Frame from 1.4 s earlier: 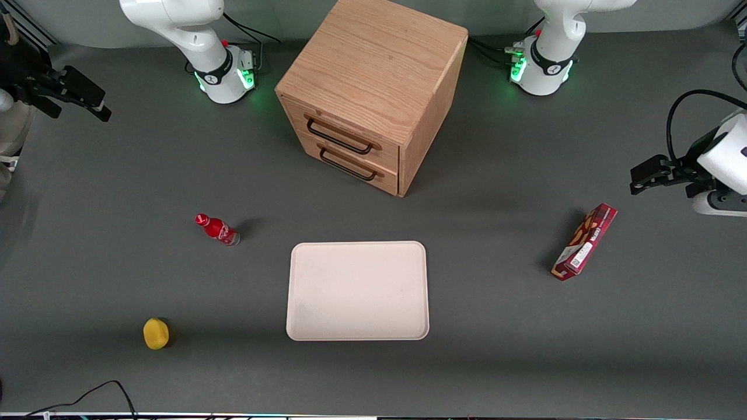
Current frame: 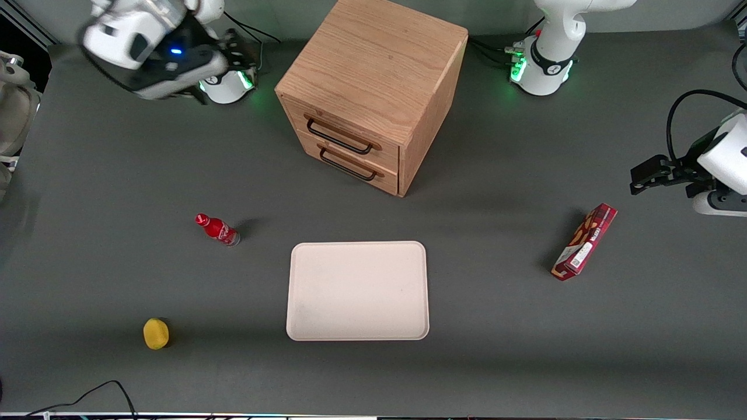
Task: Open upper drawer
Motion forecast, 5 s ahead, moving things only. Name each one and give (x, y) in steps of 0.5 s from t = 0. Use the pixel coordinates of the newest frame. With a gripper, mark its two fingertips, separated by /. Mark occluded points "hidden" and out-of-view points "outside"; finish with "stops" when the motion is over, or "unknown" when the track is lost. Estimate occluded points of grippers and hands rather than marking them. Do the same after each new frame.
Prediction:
wooden upper drawer with black handle: (363, 94) (363, 94) (363, 94) (363, 94) (363, 94) (363, 94) (357, 105) (342, 131) (326, 157) (316, 174) (316, 174)
gripper: (204, 101)/(249, 83) (257, 125)/(283, 87) (287, 165)/(304, 129) (310, 167)/(327, 134) (319, 167)/(336, 136) (324, 166)/(341, 135) (315, 178)/(333, 149) (297, 209)/(318, 181) (267, 239)/(288, 211) (255, 250)/(276, 222) (207, 222)/(240, 190)

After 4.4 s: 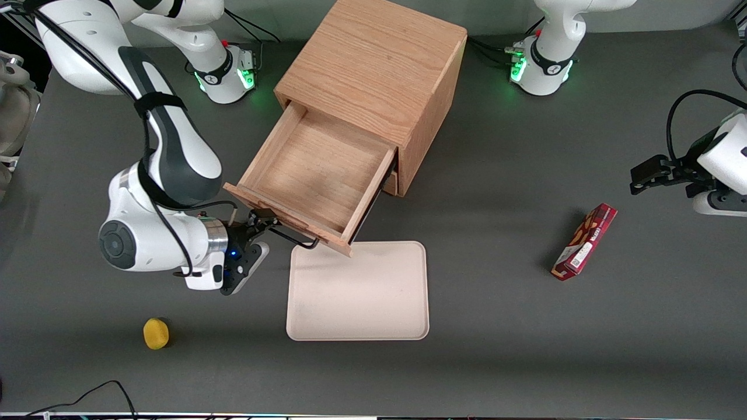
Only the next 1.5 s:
gripper: (257, 252)/(278, 224) (223, 233)/(251, 201) (97, 161)/(147, 145) (61, 137)/(106, 133)

